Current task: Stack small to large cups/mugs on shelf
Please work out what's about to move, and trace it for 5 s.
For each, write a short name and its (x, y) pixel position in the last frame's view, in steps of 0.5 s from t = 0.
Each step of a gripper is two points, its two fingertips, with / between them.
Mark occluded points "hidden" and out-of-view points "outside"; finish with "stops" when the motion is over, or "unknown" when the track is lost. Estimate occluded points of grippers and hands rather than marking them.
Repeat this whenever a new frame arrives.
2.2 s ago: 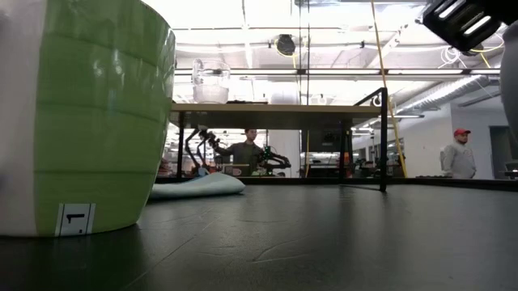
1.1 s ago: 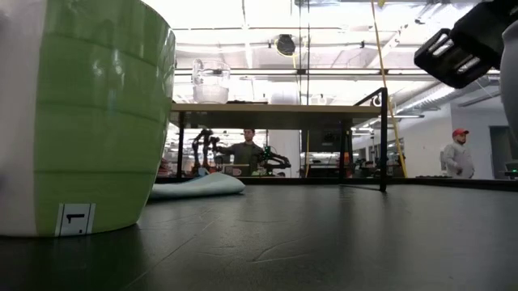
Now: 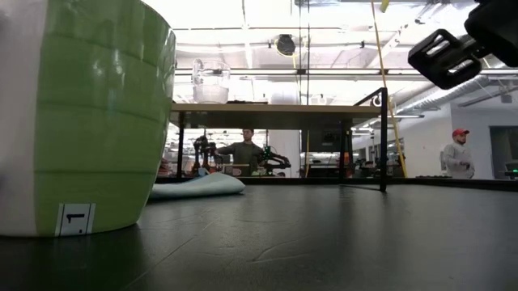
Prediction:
gray mug: hidden hidden (500, 86) (452, 68) (397, 68) (348, 61) (314, 50) (292, 51) (285, 71) (288, 77) (293, 78)
right gripper: outside outside (456, 65)/(469, 60) (416, 52)/(426, 49) (377, 51)/(384, 49) (342, 44)/(348, 43) (315, 35)/(320, 34) (293, 38)/(298, 37) (283, 59)/(288, 58) (285, 66)/(290, 64) (290, 67)/(295, 65)

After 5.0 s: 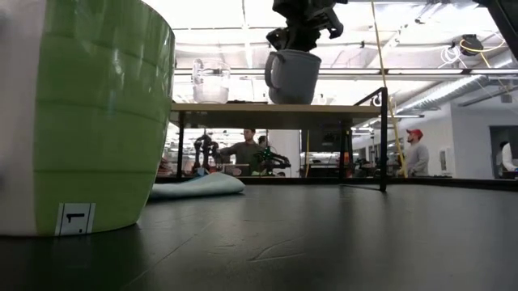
gray mug: (293, 78) (290, 79) (287, 79) (285, 79) stops
right gripper: (290, 67)/(295, 65) (286, 69)/(291, 68) (283, 71)/(288, 69) (282, 72)/(286, 70) (279, 72)/(284, 70) (278, 72)/(283, 70) (277, 72)/(285, 69) (273, 65)/(279, 63) (269, 58)/(273, 58) outside outside

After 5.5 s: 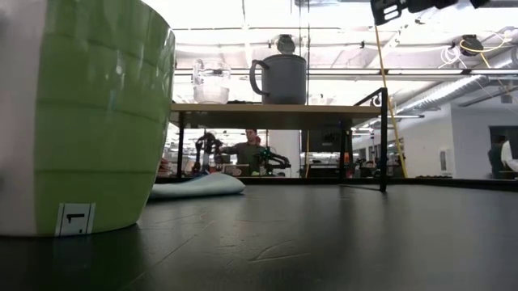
right gripper: (421, 0)/(441, 0) (439, 10)/(459, 7) (465, 18)/(484, 13) (495, 29)/(513, 25) (509, 40)/(516, 37) (512, 43)/(516, 40) (512, 46)/(516, 42) (511, 47)/(516, 44) (510, 50)/(516, 47) (510, 55)/(516, 51) (510, 57)/(516, 53)
left gripper: outside outside outside outside outside outside outside outside (233, 4)/(231, 2) outside (294, 12)/(295, 8)

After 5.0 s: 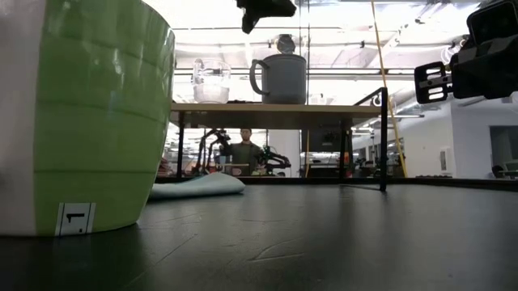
gray mug: (282, 80) (282, 80) (282, 80) (282, 80) (282, 80) (282, 80) (281, 80) (279, 81) (277, 81) (273, 82) (269, 82)
left gripper: (294, 12)/(295, 8) (302, 24)/(303, 21) (297, 35)/(299, 30) (292, 45)/(295, 37) (290, 50)/(294, 43) (289, 55)/(293, 49) (288, 62)/(290, 55) (287, 69)/(287, 63) (285, 75)/(285, 69) (284, 75)/(283, 70) (283, 76)/(281, 71)

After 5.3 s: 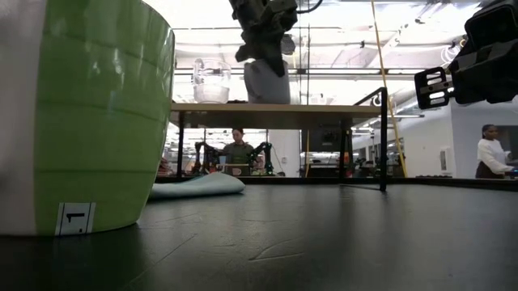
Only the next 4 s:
gray mug: (267, 82) (266, 77) (265, 71) (264, 73) (264, 76) (265, 79) stops
left gripper: (282, 77)/(280, 72) (281, 68)/(279, 64) (280, 60)/(278, 56) (279, 63)/(277, 59) (279, 68)/(277, 64) (281, 71)/(278, 67) (283, 71)/(280, 66) stops

